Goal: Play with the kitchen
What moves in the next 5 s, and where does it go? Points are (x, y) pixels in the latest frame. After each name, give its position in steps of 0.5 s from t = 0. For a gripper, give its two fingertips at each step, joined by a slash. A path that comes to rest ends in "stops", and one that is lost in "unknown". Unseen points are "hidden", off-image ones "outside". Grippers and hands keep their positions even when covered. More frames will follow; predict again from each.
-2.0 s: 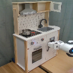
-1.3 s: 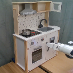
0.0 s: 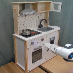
gripper: (44, 44)/(47, 46) (43, 45)/(46, 48) (42, 44)/(44, 48) (40, 43)/(42, 48) (39, 42)/(40, 47) (36, 41)/(38, 46) (33, 41)/(35, 46) (32, 42)/(35, 46) (32, 41)/(34, 45) (33, 43)/(33, 43) (33, 43)/(33, 43)

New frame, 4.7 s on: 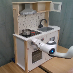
gripper: (33, 43)/(33, 43) (33, 43)/(33, 43) (33, 42)/(33, 42) (33, 42)/(33, 42) (33, 42)/(33, 42) (32, 42)/(32, 42) (32, 43)/(32, 43) (31, 43)/(33, 42) (30, 44)/(35, 41) (30, 44)/(35, 42) (30, 45)/(35, 44)

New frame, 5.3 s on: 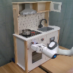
gripper: (31, 44)/(36, 43) (34, 43)/(39, 42) (37, 42)/(42, 42) (40, 43)/(44, 43) (43, 45)/(47, 45) (46, 46)/(49, 47) (48, 47)/(51, 49) (50, 48)/(52, 51) (51, 47)/(52, 51) (52, 46)/(52, 51) (52, 46)/(52, 51)

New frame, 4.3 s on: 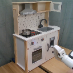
gripper: (51, 47)/(52, 51) (52, 46)/(52, 51) (53, 45)/(52, 50) (53, 44)/(52, 49) (51, 44)/(50, 49) (49, 44)/(48, 50) (47, 44)/(46, 50) (45, 44)/(45, 50) (43, 44)/(43, 50) (41, 44)/(42, 50) (40, 44)/(41, 50)

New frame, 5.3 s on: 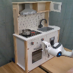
white oven door with window: (37, 56) (37, 56) (38, 57) (39, 58) (39, 58) (40, 59) (40, 59) (40, 59) stops
gripper: (41, 47)/(41, 47) (41, 47)/(41, 47) (42, 48)/(42, 48) (43, 48)/(43, 48) (44, 49)/(44, 49) (44, 50)/(44, 50) (44, 50)/(44, 50) (45, 51)/(45, 51) (45, 51)/(45, 51) (46, 48)/(46, 53) (48, 46)/(47, 52)

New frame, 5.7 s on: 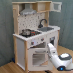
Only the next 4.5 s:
gripper: (47, 45)/(47, 51) (47, 44)/(48, 50) (47, 42)/(49, 48) (47, 39)/(50, 44) (48, 36)/(51, 41) (49, 34)/(53, 39) (50, 32)/(55, 37) (51, 32)/(57, 37) (52, 33)/(58, 37) (53, 33)/(59, 37)

